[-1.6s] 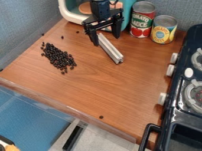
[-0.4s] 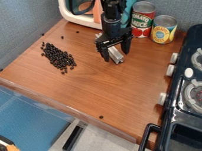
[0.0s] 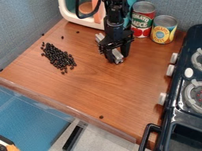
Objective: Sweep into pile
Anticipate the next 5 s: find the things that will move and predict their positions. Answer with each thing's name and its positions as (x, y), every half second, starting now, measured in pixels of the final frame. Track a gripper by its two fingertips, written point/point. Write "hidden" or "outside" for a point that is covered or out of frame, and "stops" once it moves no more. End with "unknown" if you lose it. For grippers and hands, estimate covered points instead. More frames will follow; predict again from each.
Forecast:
silver aluminum bar: (109, 48) (107, 46) (104, 44) (103, 41) (100, 37) (98, 35) (96, 34) (95, 34) (91, 35) (81, 35) (74, 34)
single dark bean: (77, 32) (77, 32) (77, 32) (77, 32) (77, 32) (77, 32) (77, 32) (77, 32) (75, 33) (68, 36) (67, 37)
black robot gripper: (111, 62)/(125, 56) (110, 59)/(122, 54) (109, 57)/(118, 52) (107, 53)/(116, 49) (104, 48)/(113, 44) (103, 46)/(111, 42) (100, 45)/(109, 41) (100, 45)/(108, 41) (96, 45)/(104, 41) (88, 46)/(95, 41) (81, 44)/(88, 39)

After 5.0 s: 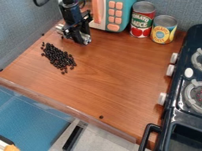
silver aluminum bar: (74, 34) (76, 32) (78, 30) (81, 28) (77, 31) (72, 35) (67, 38) (62, 41) (57, 44) (53, 44) (53, 42)
single dark bean: (67, 37) (67, 37) (67, 37) (67, 37) (66, 38) (64, 39) (60, 42) (57, 46) (53, 49) (51, 50) (51, 50)
single dark bean: (62, 37) (62, 37) (62, 37) (62, 37) (62, 37) (62, 38) (58, 41) (54, 45) (50, 48) (48, 49) (47, 49)
black robot gripper: (81, 44)/(88, 39) (83, 42)/(91, 37) (86, 40)/(93, 35) (89, 38)/(95, 33) (86, 41)/(92, 36) (81, 44)/(87, 39) (77, 47)/(82, 41) (73, 49)/(78, 43) (69, 51)/(74, 45) (65, 53)/(70, 47) (66, 50)/(71, 44)

